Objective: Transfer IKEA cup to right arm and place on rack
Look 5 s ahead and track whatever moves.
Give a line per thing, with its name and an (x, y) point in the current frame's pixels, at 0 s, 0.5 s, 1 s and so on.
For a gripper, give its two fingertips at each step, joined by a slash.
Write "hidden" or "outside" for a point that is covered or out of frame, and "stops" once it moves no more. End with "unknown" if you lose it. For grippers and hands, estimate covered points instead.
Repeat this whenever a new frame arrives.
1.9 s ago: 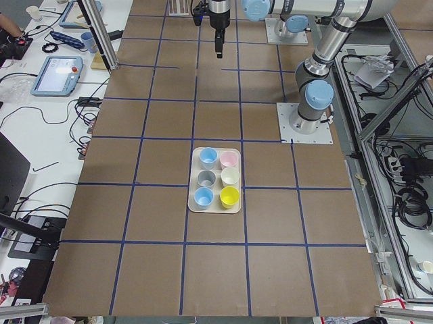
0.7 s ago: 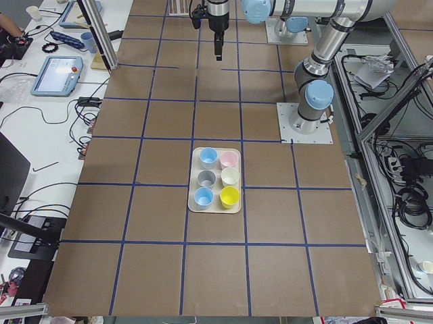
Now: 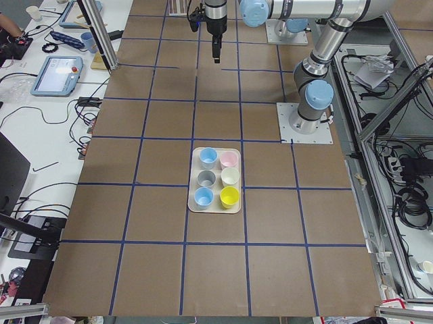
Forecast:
light blue cup: (208, 158) (208, 158) (208, 158) (208, 158) (208, 158) (209, 158) (209, 158) (210, 156) (211, 147) (207, 122) (203, 97)
robot's left gripper: (217, 65)/(219, 51) (214, 81)/(216, 65) (206, 110)/(212, 94) (201, 138)/(208, 121) (197, 157)/(204, 143) (199, 165)/(205, 152) (202, 168)/(208, 155) (204, 167)/(209, 156) (209, 160)/(209, 159) (203, 147)/(203, 146) (198, 111)/(198, 111)

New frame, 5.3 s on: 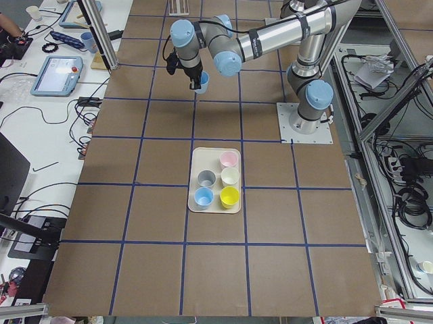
robot's left gripper: (199, 90)/(199, 90) (206, 64)/(206, 64) (210, 32)/(210, 32) (207, 2)/(207, 1) outside outside outside stops

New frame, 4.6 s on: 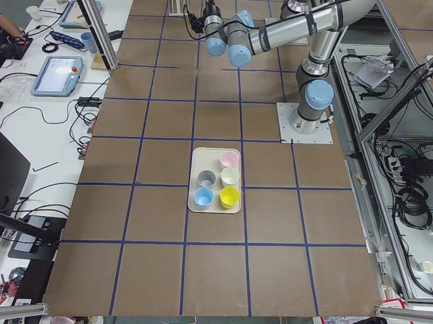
robot's left gripper: outside outside outside outside outside outside outside outside outside (212, 7)/outside (212, 31)/(204, 14)

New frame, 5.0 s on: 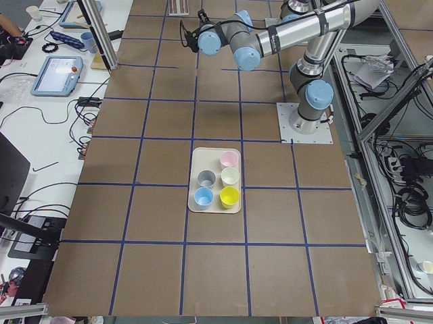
robot's left gripper: (212, 31)/(204, 14) (213, 56)/(206, 37) (213, 68)/(211, 52) (214, 65)/(214, 52) (216, 62)/(216, 48) (217, 62)/(218, 49) (217, 61)/(218, 48) (216, 60)/(217, 46) stops

